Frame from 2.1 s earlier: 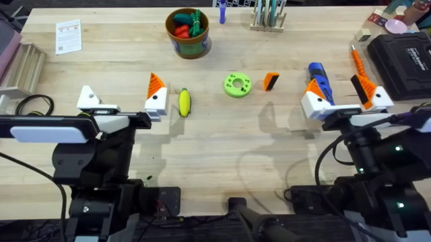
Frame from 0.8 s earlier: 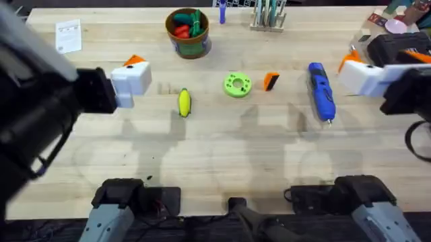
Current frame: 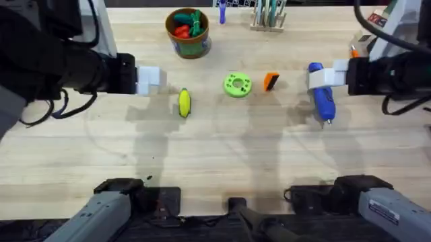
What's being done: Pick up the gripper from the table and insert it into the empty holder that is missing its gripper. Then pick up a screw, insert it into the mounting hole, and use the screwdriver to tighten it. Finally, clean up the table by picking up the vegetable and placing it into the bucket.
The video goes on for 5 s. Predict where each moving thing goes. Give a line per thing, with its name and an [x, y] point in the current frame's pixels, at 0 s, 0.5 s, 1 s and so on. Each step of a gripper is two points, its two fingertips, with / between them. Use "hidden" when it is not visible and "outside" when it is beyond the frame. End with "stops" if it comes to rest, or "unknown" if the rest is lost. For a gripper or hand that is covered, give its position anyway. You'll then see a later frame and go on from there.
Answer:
left gripper: [94, 86]/[162, 83] [140, 98]/[192, 103] [154, 97]/[197, 106] [166, 97]/[187, 106] [168, 97]/[183, 106] [153, 73]/[168, 78] [141, 66]/[174, 69] [130, 65]/[187, 66] [126, 70]/[187, 76] [124, 69]/[185, 76] [117, 53]/[182, 55]

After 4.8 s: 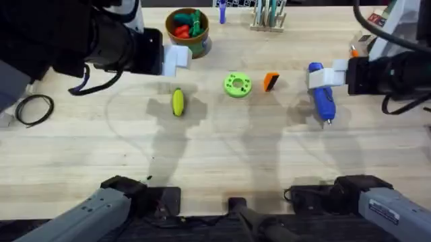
left gripper: [123, 61]/[184, 65] [108, 42]/[178, 40] [75, 39]/[152, 31] [103, 54]/[174, 56] [107, 65]/[180, 71] [106, 63]/[181, 71] [108, 62]/[184, 74] [136, 75]/[199, 97] [151, 83]/[207, 112] [162, 89]/[213, 125] [171, 93]/[218, 135]

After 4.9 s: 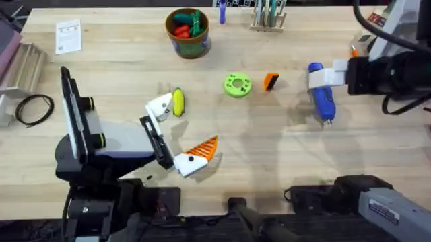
orange gripper finger with black pad: [271, 81] [271, 81] [271, 81] [271, 81] [271, 81] [271, 81] [271, 81] [271, 81] [271, 81] [271, 81] [276, 70]
right gripper: [317, 81]/[364, 79] [317, 81]/[364, 79] [317, 81]/[364, 79] [315, 80]/[363, 79] [294, 78]/[340, 74] [269, 75]/[312, 67] [259, 76]/[298, 71] [261, 77]/[297, 72] [267, 78]/[286, 76] [272, 78]/[278, 78] [276, 67]/[282, 68]

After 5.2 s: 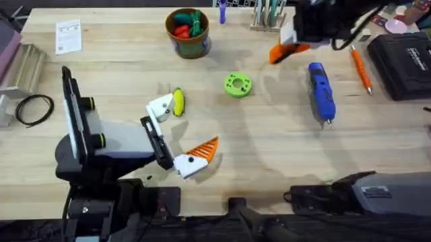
orange gripper finger with black pad: [280, 53] [240, 38] [218, 39] [217, 69] [209, 94] [194, 108] [188, 111] [183, 111] [181, 111] [177, 109] [173, 106]
right gripper: [281, 50]/[286, 52] [241, 36]/[246, 42] [223, 38]/[226, 46] [222, 66]/[226, 73] [216, 90]/[220, 96] [202, 102]/[206, 107] [197, 104]/[201, 109] [192, 104]/[196, 109] [189, 104]/[193, 109] [184, 101]/[188, 107] [178, 99]/[182, 105]

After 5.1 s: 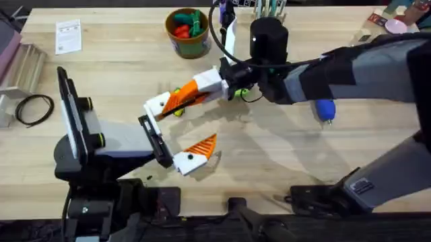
left gripper: [169, 92]/[216, 134] [169, 92]/[216, 133] [169, 92]/[216, 133] [182, 96]/[217, 134] [196, 101]/[218, 136] stops
right gripper: [176, 98]/[181, 104] [176, 98]/[181, 104] [175, 97]/[180, 104] [173, 93]/[182, 101] [198, 75]/[212, 88] [233, 66]/[257, 70] [239, 75]/[269, 69] [231, 86]/[260, 78] [229, 90]/[254, 83] [229, 94]/[249, 88] [230, 94]/[247, 89]

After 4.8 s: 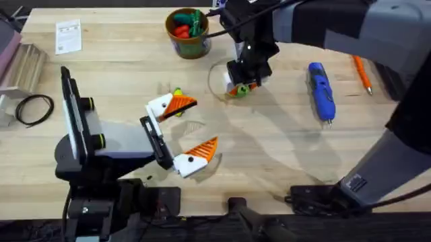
small black screw: [242, 89] [241, 89] [241, 89] [241, 89] [241, 89] [241, 89] [241, 89] [240, 89] [242, 73] [240, 55] [233, 52]
right gripper: [230, 95]/[248, 89] [230, 93]/[246, 88] [230, 93]/[246, 88] [230, 91]/[246, 86] [231, 91]/[245, 86] [235, 90]/[243, 88] [238, 90]/[242, 88] [238, 90]/[242, 89] [241, 73]/[244, 72] [239, 54]/[243, 53] [232, 50]/[236, 50]

